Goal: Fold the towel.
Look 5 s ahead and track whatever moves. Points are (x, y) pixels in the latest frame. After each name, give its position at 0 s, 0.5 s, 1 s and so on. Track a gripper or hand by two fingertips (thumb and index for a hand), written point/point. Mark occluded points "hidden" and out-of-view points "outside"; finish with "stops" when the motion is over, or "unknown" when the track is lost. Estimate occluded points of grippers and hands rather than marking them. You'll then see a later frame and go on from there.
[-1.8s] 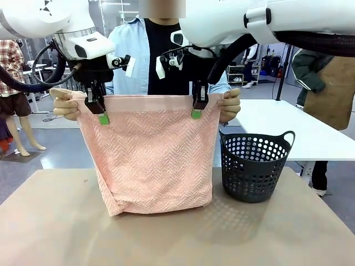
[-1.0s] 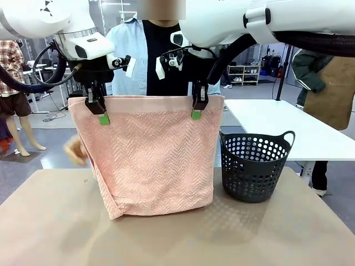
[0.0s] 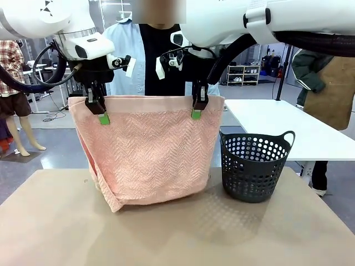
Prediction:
pink towel: (150, 148) (149, 136) (151, 127) (152, 128) (153, 126) (154, 123) (154, 123) (154, 124) (155, 126) (152, 128) (147, 130)
hand on the left: (106, 180)/(102, 190) (112, 168)/(112, 177) (116, 145)/(111, 156) outside outside outside outside (122, 142)/(134, 151) (125, 144)/(135, 153) outside outside
hand on the right: outside outside outside (210, 93)/(212, 100) (212, 90)/(216, 99) (217, 86)/(222, 96) (217, 85)/(220, 95) (216, 85)/(218, 93) outside outside outside

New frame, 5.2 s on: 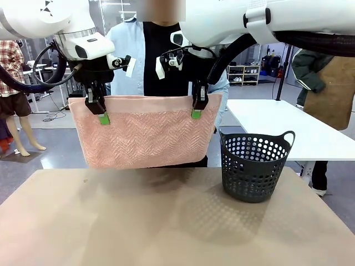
pink towel: (145, 131) (145, 132) (146, 133) (146, 132) (147, 131) (147, 130) (148, 128) (148, 128) stops
hand on the left: outside outside (74, 101)/(72, 115) (74, 100)/(85, 111) (73, 100)/(85, 111) (73, 99)/(86, 110) (74, 99)/(87, 109) stops
hand on the right: outside outside (221, 98)/(222, 109) (221, 99)/(210, 108) (221, 98)/(210, 108) (220, 98)/(209, 107) (219, 98)/(208, 106) (219, 97)/(208, 104) (221, 97)/(208, 103) (222, 97)/(209, 103) (218, 100)/(206, 106)
robot's left gripper: (107, 123)/(107, 122) (107, 123)/(107, 122) (107, 123)/(107, 122) (107, 123)/(107, 122) (107, 123)/(107, 122) (105, 126)/(108, 117) (104, 125)/(108, 114) (99, 111)/(103, 95) (66, 72)/(66, 59) outside outside
robot's right gripper: (195, 117)/(195, 118) (195, 117)/(195, 118) (195, 117)/(195, 118) (195, 117)/(195, 118) (195, 117)/(195, 118) (195, 113)/(195, 120) (195, 107)/(196, 118) (199, 93)/(200, 110) (242, 49)/(235, 60) (311, 70)/(299, 78) (345, 90)/(327, 96)

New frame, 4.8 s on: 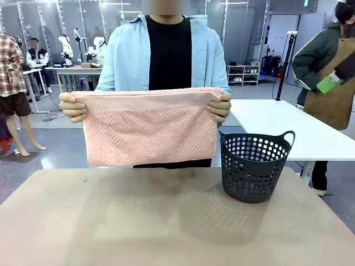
pink towel: (149, 126) (149, 124) (146, 179) (145, 201) (159, 199) (173, 196) (177, 197) (169, 200) (161, 203) (158, 206) (158, 206)
hand on the left: (74, 99)/(85, 106) (82, 98)/(92, 109) (92, 162)/(82, 176) (104, 188)/(87, 196) (142, 180)/(137, 186) (180, 172)/(186, 179) (189, 176)/(196, 186) (169, 181)/(165, 191) (149, 185)/(135, 196) (145, 192)/(137, 206) (133, 176)/(130, 188)
hand on the right: (220, 97)/(208, 103) (215, 104)/(203, 111) (200, 161)/(204, 178) (191, 185)/(203, 196) (191, 184)/(202, 192) (192, 182)/(202, 191) (199, 180)/(201, 190) (188, 183)/(196, 194) (177, 185)/(190, 198) (179, 190)/(188, 204) (201, 167)/(203, 176)
robot's right gripper: (337, 84)/(320, 90) (344, 90)/(326, 96) stops

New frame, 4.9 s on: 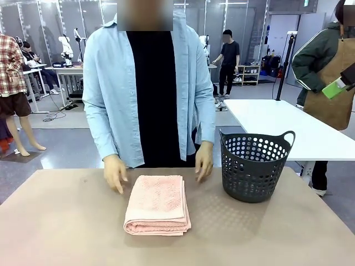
black perforated basket: (254, 167) (254, 167) (256, 160) (258, 149) (261, 136) (264, 123) (267, 110) (269, 104) stops
hand on the left: (126, 181)/(122, 193) (159, 159)/(160, 167) (190, 143)/(194, 152) (220, 130)/(224, 144) (230, 130)/(232, 144) (227, 139)/(226, 149) (223, 147)/(219, 154) (226, 149)/(221, 155) (232, 146)/(227, 152) (231, 145)/(226, 151) (219, 146)/(214, 151)
hand on the right: (197, 172)/(199, 181) (216, 148)/(220, 155) (232, 134)/(235, 140) (247, 125)/(244, 131) (253, 116)/(249, 123) (254, 106)/(251, 114) (255, 97)/(253, 104) outside outside outside outside
robot's left gripper: outside outside (25, 109)/(11, 106) (80, 144)/(63, 148) (111, 168)/(94, 179) (124, 177)/(110, 190) (132, 186)/(120, 200) (136, 188)/(125, 204) (143, 192)/(134, 206) (145, 198)/(140, 207) (145, 199)/(144, 201)

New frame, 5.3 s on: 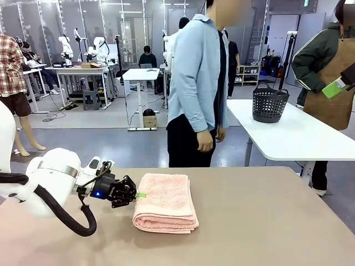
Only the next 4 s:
pink towel: (165, 204) (165, 204) (140, 206) (91, 211) (51, 212) (42, 212) stops
hand on the left: (211, 146)/(207, 151) (176, 156)/(173, 161) (139, 155)/(137, 162) (142, 152)/(141, 158) (153, 150)/(152, 156) (157, 148)/(156, 154) (156, 149)/(153, 155) (144, 151)/(142, 157) (128, 154)/(127, 160)
hand on the right: (217, 136)/(217, 142) (212, 141)/(211, 146) (200, 149)/(200, 153) (200, 151)/(200, 156) (208, 151)/(207, 156) (212, 152)/(212, 157) (212, 153)/(211, 158) (200, 154)/(200, 159) (187, 156)/(186, 161)
robot's left gripper: (145, 198)/(144, 200) (145, 199)/(144, 200) (133, 199)/(132, 201) (94, 200)/(93, 202) (28, 201)/(28, 203) (17, 202)/(14, 210) (16, 196)/(12, 207) (6, 183)/outside (7, 185)/outside

